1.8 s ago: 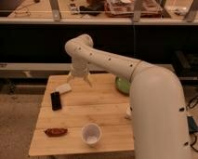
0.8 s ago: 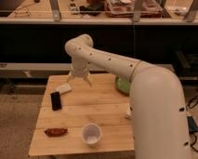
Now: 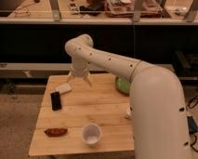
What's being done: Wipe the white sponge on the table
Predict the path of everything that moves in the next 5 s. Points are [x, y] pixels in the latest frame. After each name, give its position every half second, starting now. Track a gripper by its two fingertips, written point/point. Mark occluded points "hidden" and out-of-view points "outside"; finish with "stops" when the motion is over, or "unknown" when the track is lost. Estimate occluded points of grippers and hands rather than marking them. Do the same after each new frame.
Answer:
robot's right gripper: [89, 85]/[68, 82] [89, 85]/[68, 82] [90, 87]/[70, 81] [88, 85]/[73, 73] [87, 85]/[74, 72] [79, 84]/[71, 68] [78, 86]/[73, 71] [75, 90]/[70, 75] [72, 91]/[67, 77] [70, 91]/[65, 77] [70, 91]/[63, 77]

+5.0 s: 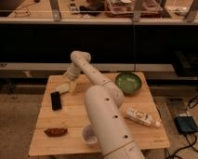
white sponge: [63, 89] [63, 89] [62, 89] [63, 89] [69, 87] [79, 87] [81, 94] [81, 96] [85, 102] [86, 108] [82, 113]
black rectangular eraser: [56, 101] [56, 101] [56, 101] [56, 102] [58, 102] [60, 103] stops
robot's right gripper: [70, 91]/[63, 77] [68, 91]/[60, 78] [67, 92]/[61, 82] [66, 92]/[61, 84] [74, 87]/[68, 80] [83, 88]/[76, 81] [86, 95]/[80, 89] [86, 96]/[79, 90] [87, 103]/[82, 96] [94, 107]/[89, 100] [86, 114]/[78, 107]

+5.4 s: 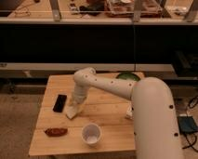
white sponge: [73, 111] [79, 103] [91, 100] [93, 108] [83, 110] [73, 105] [79, 100] [90, 102] [94, 107] [84, 111] [76, 106]
robot's right gripper: [77, 111]/[70, 104] [78, 102]/[71, 96] [97, 99]/[92, 92] [99, 108]/[93, 101] [84, 115]/[77, 107] [77, 105]/[70, 99] [83, 97]/[77, 90] [98, 101]/[93, 94] [100, 108]/[94, 101] [88, 113]/[81, 106] [78, 106]/[71, 99]

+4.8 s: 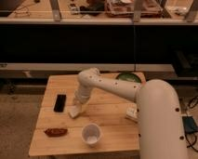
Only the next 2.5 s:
white sponge: [76, 111] [76, 100] [87, 96] [92, 99] [89, 105] [86, 111]
robot's right gripper: [80, 111]/[73, 104] [80, 99]/[73, 92] [89, 95]/[84, 88] [103, 100]/[98, 92] [104, 105]/[98, 97] [93, 112]/[86, 104]

